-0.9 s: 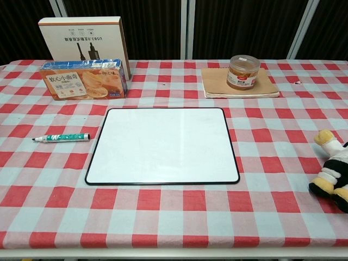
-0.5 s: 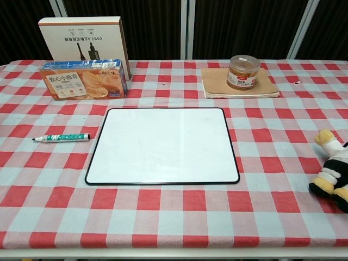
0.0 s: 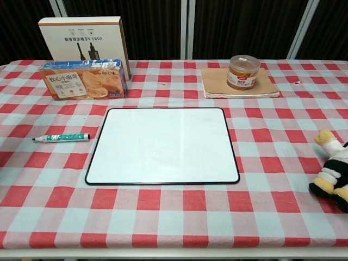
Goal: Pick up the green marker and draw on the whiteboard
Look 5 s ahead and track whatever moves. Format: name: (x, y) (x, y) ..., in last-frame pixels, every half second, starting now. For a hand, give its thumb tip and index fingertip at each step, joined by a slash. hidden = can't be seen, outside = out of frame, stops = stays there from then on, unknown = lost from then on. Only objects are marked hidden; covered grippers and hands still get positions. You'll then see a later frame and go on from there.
green marker: (62, 138) (62, 138) (62, 138) (61, 138) (60, 139) (64, 131) (108, 106) (142, 112) (146, 120) (140, 136) (149, 126)
robot hand: outside (64, 135)/(73, 115) (76, 141)/(84, 126) (75, 143)/(81, 131) (72, 142)/(76, 133) (79, 132)/(81, 123) (115, 100)/(112, 96) (149, 107)/(144, 104) (153, 115)/(149, 112) (149, 131)/(145, 128) (157, 120)/(152, 117)

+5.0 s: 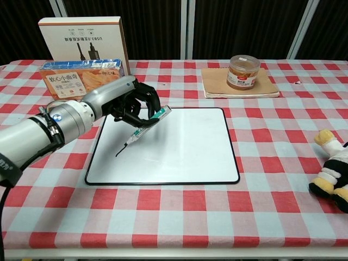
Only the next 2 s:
green marker: (149, 126) (147, 129) (170, 138) (129, 103) (73, 108)
robot hand: (157, 120)/(152, 117) (156, 123)/(151, 120) (180, 132)/(174, 129) (138, 100)/(133, 97) (84, 107)/(81, 103)

